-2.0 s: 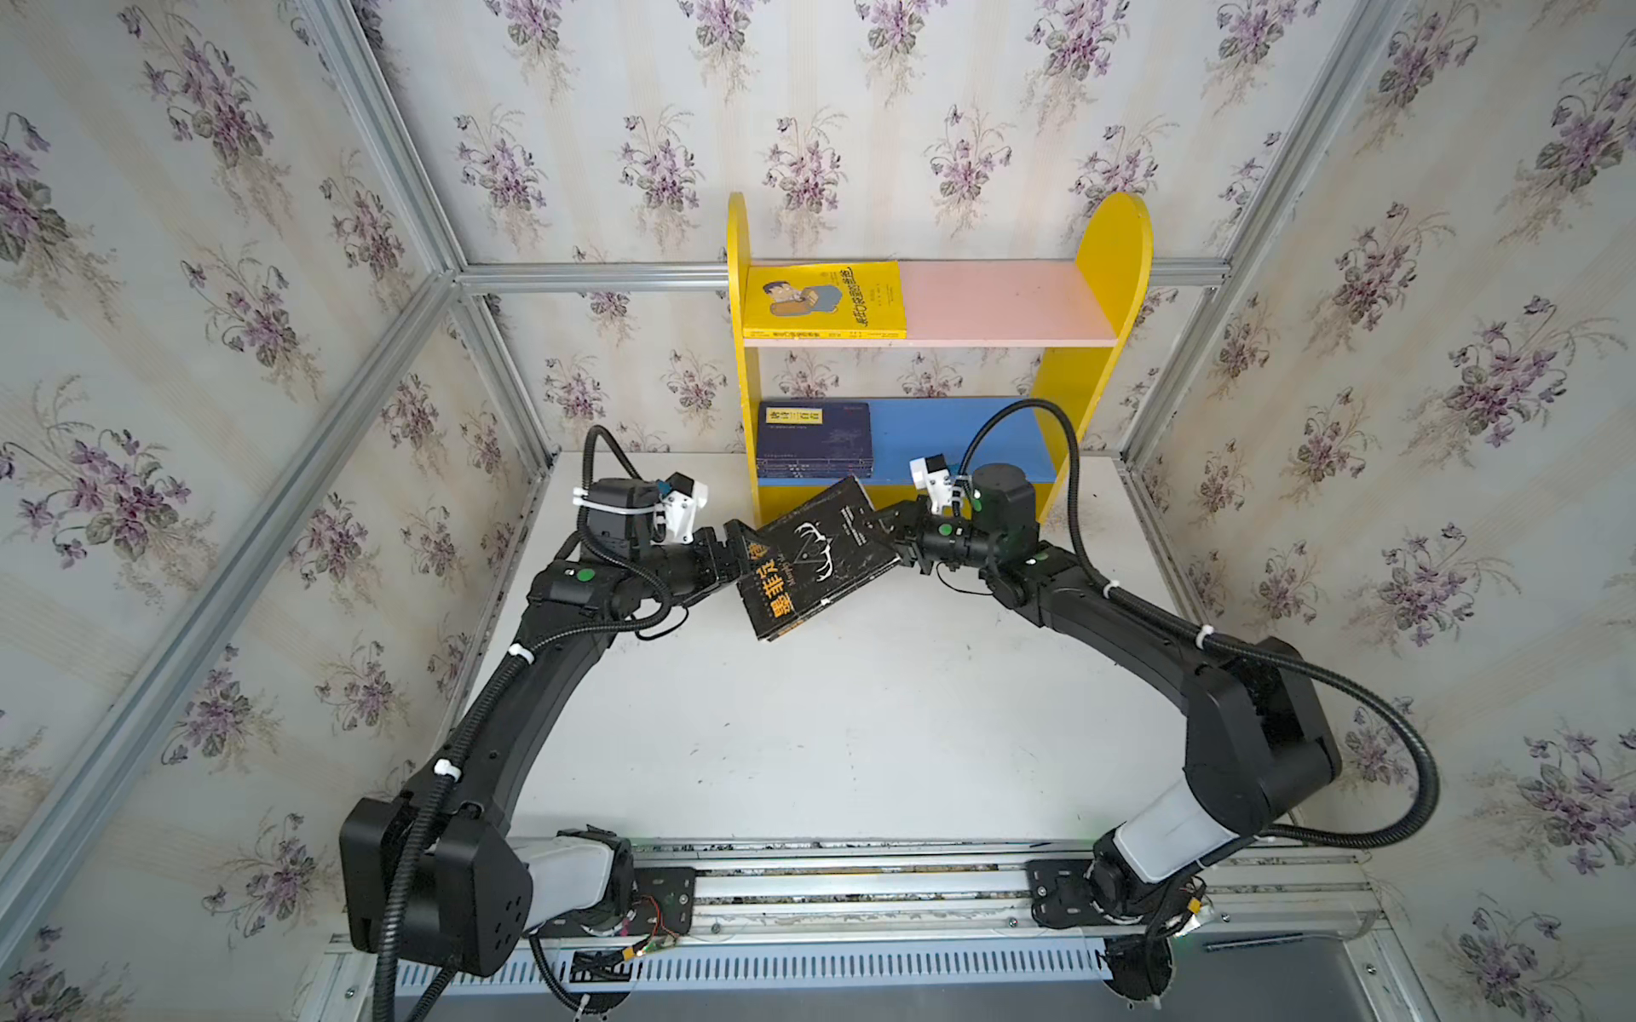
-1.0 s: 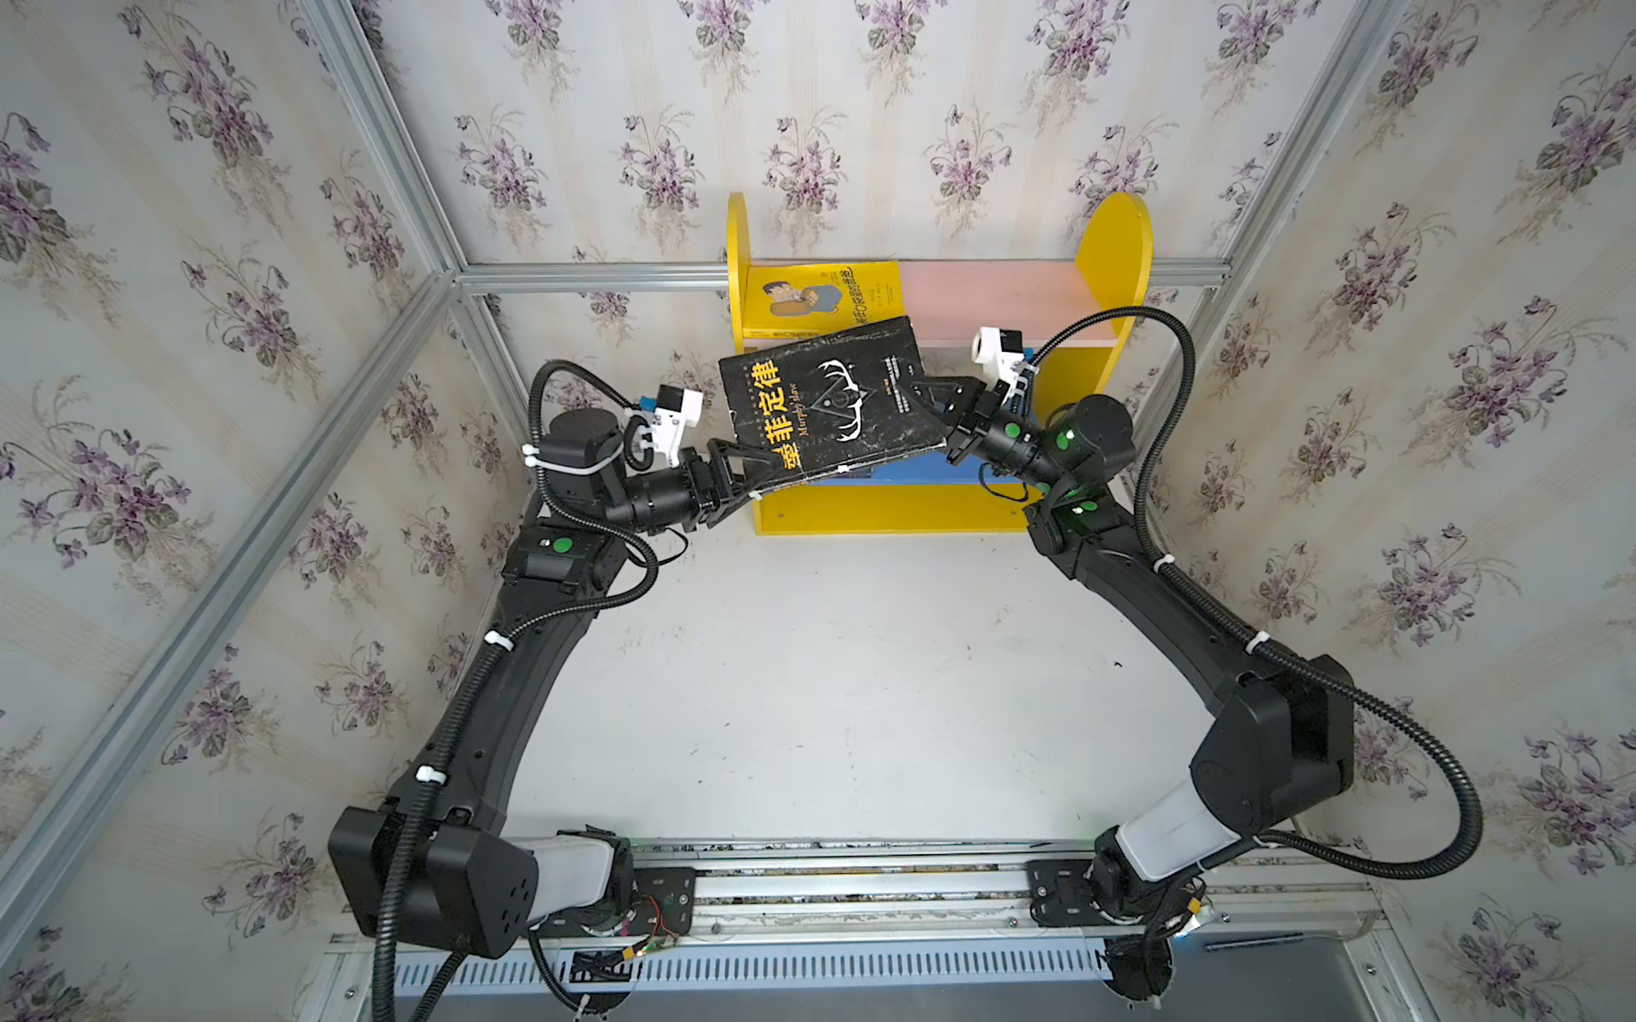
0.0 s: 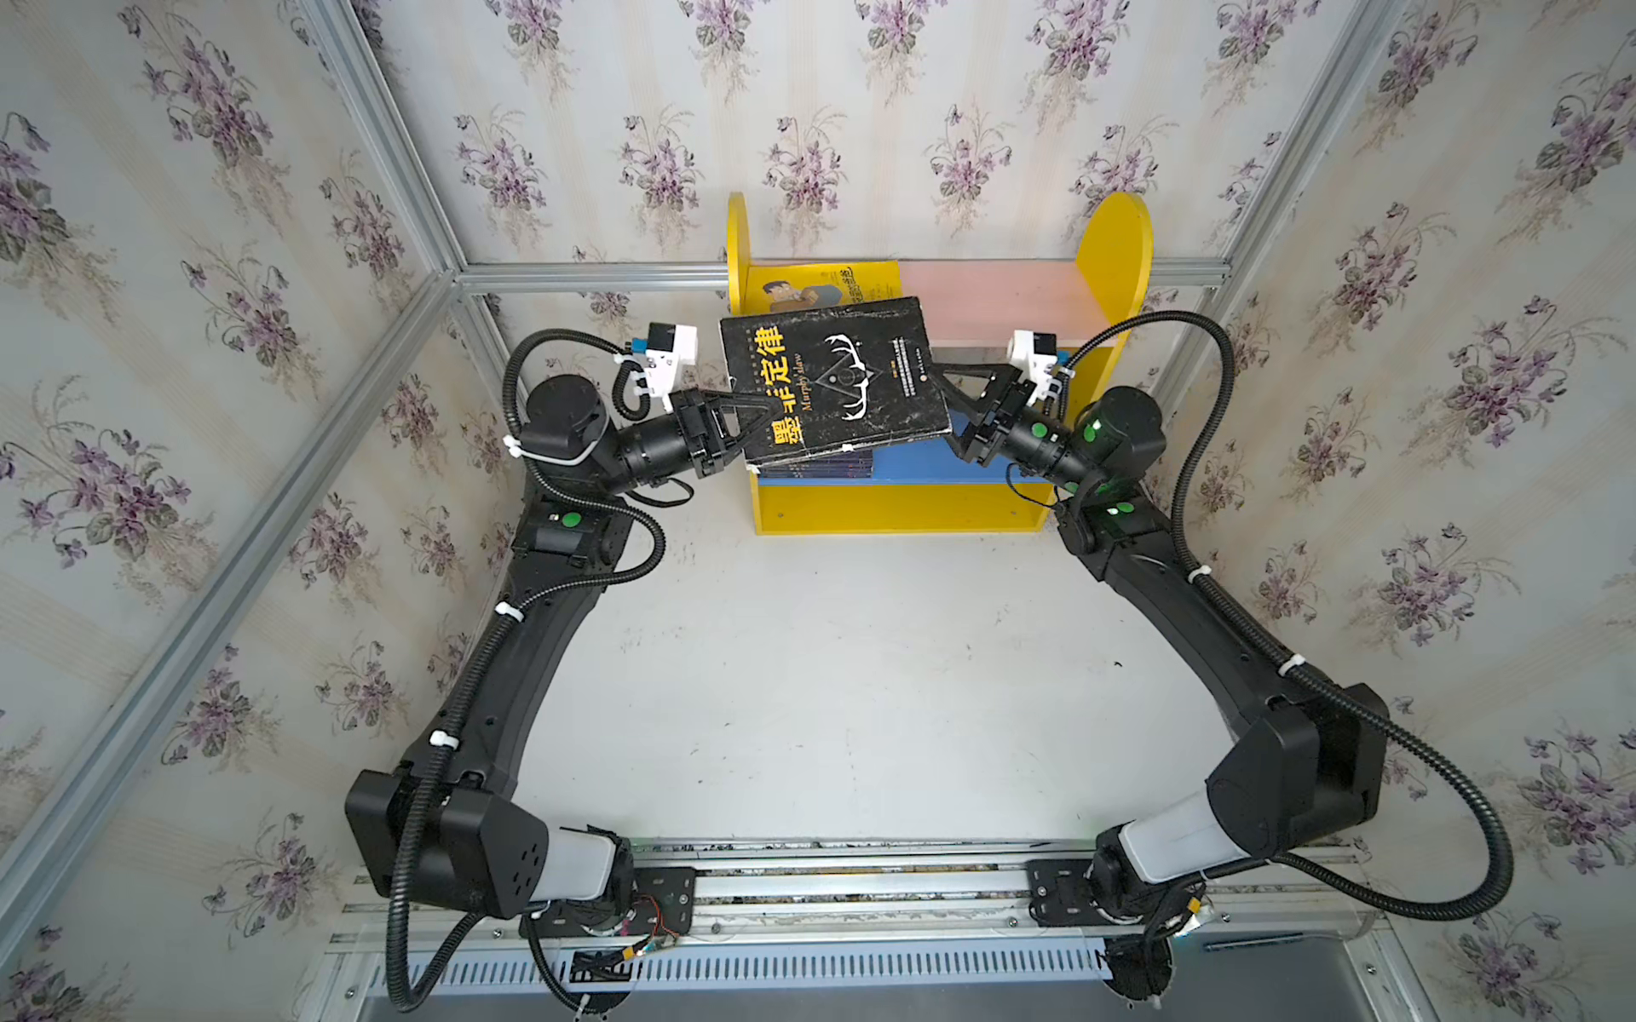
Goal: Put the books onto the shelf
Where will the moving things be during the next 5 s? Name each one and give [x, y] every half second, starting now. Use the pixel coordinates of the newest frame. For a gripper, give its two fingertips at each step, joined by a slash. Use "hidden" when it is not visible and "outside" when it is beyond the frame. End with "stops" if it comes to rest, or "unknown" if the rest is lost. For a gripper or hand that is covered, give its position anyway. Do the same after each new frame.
black book with antler cover: [833, 381] [839, 364] [843, 342] [850, 285] [851, 252] [837, 284] stops
robot's left gripper: [778, 407]/[779, 403] [786, 384]/[787, 379] [792, 372]/[793, 367] [748, 322]/[752, 296] [687, 385]/[699, 349] [684, 407]/[698, 370] [689, 412]/[703, 375] [690, 423]/[704, 386] [690, 429]/[705, 393] [692, 436]/[707, 399] [692, 450]/[707, 414]
robot's right gripper: [932, 370]/[924, 400] [935, 383]/[933, 400] [924, 380]/[922, 389] [927, 310]/[926, 317] [915, 273]/[916, 281] [889, 298]/[891, 306] [885, 284]/[890, 307] [887, 285]/[900, 313] [901, 302]/[918, 321] [898, 303]/[908, 313] [897, 296]/[904, 303]

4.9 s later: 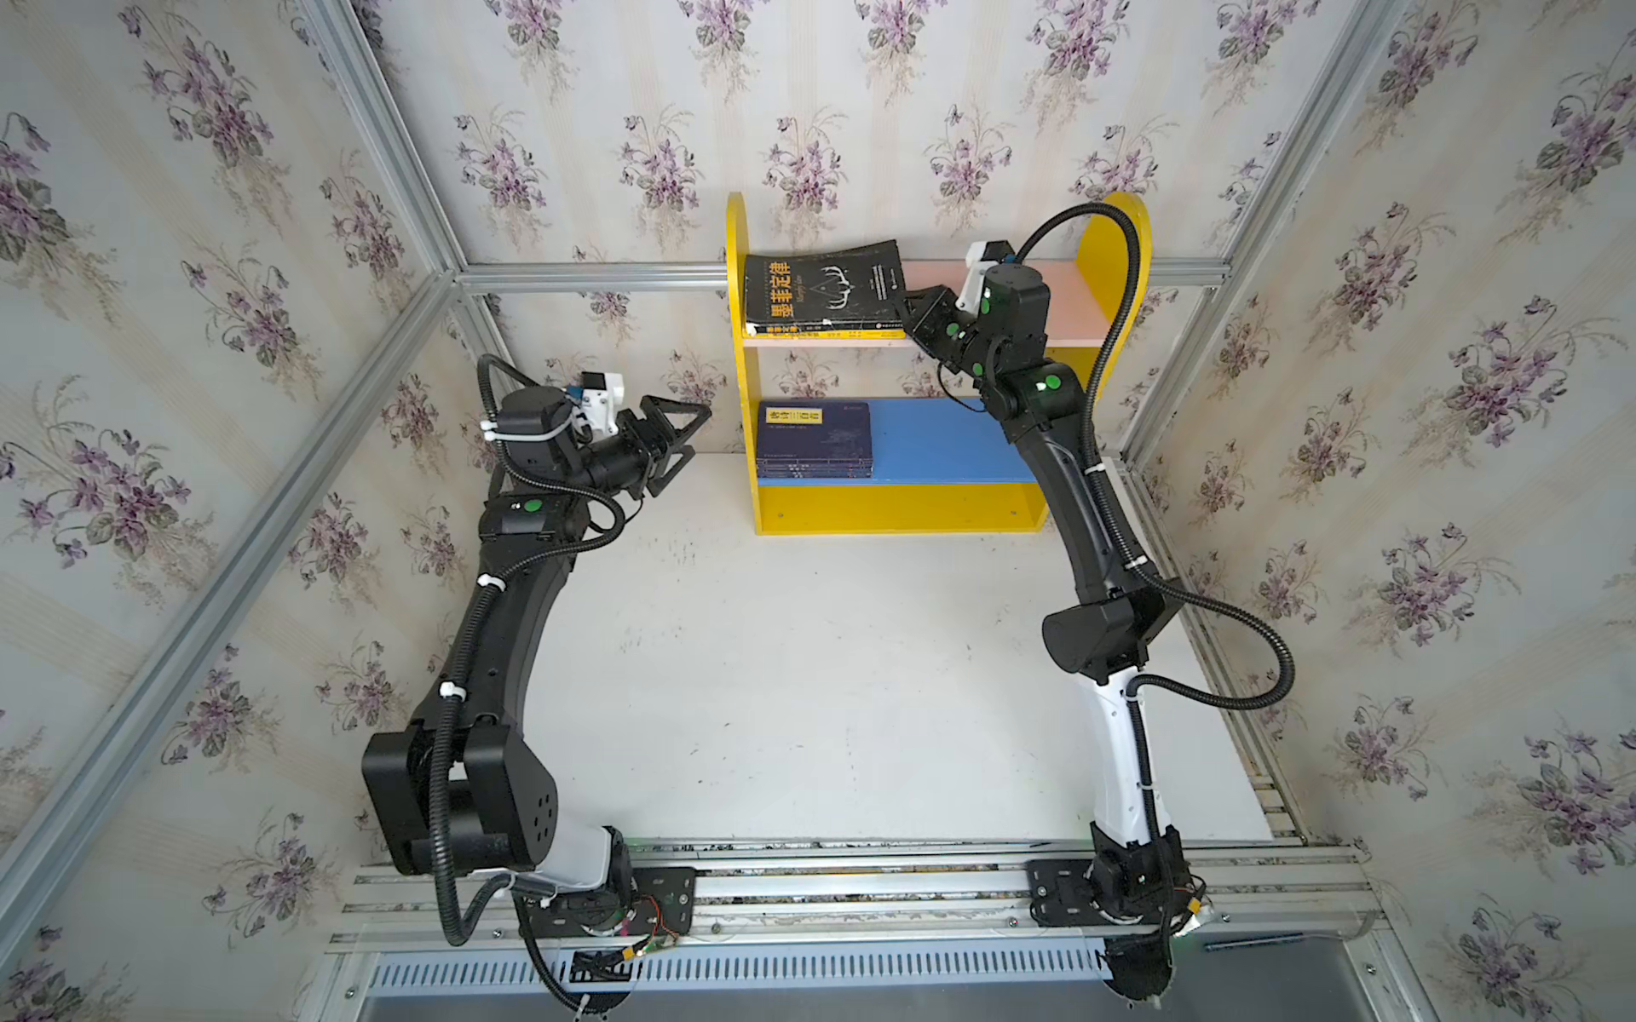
robot's left gripper: [692, 447]/[707, 410] [691, 455]/[707, 418] [692, 462]/[708, 424] [692, 465]/[708, 427] [693, 470]/[708, 432] [692, 470]/[708, 432] [692, 470]/[708, 432] [674, 466]/[695, 425] [625, 488]/[662, 454] [557, 589]/[622, 563] [584, 621]/[652, 605]
robot's right gripper: [897, 296]/[904, 303] [897, 295]/[903, 303] [893, 295]/[899, 303] [890, 296]/[896, 304] [884, 291]/[895, 304] [886, 286]/[910, 308] [893, 291]/[911, 305] [911, 300]/[950, 310] [981, 479]/[1052, 478] [1107, 563]/[1189, 591] [1109, 583]/[1190, 613]

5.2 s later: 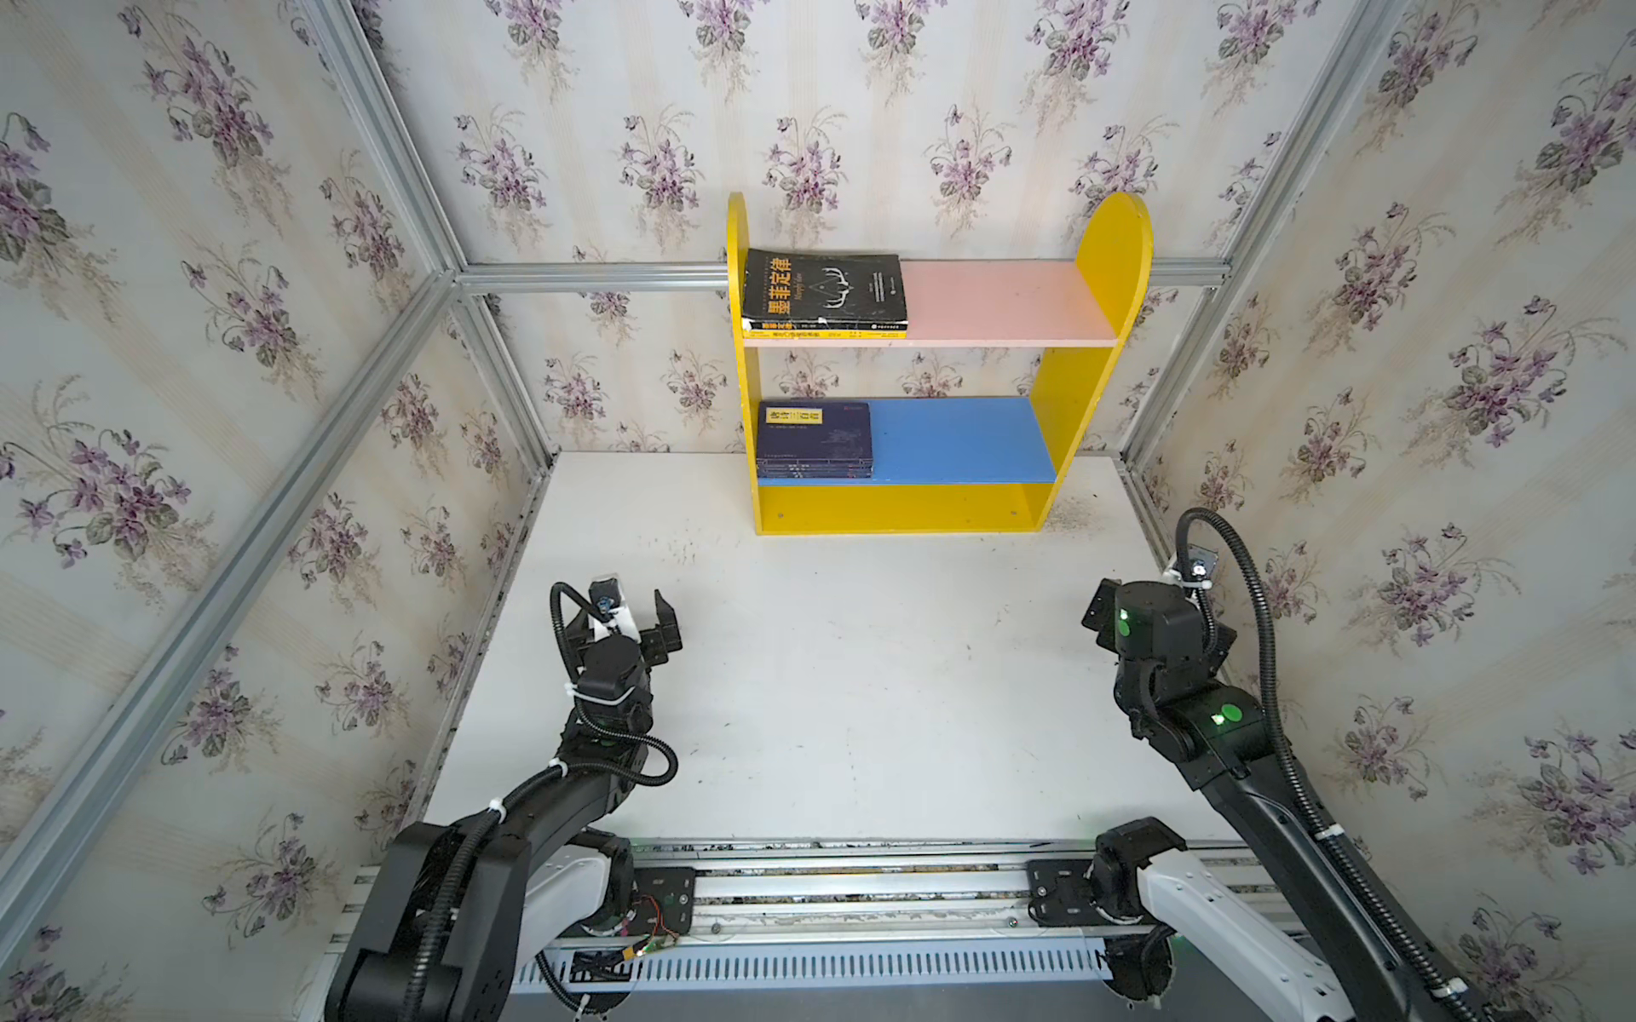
robot's right gripper: [1118, 584]/[1199, 617] [1126, 595]/[1204, 628] [1066, 611]/[1133, 627] [1038, 598]/[1101, 605] [1021, 589]/[1082, 591] stops

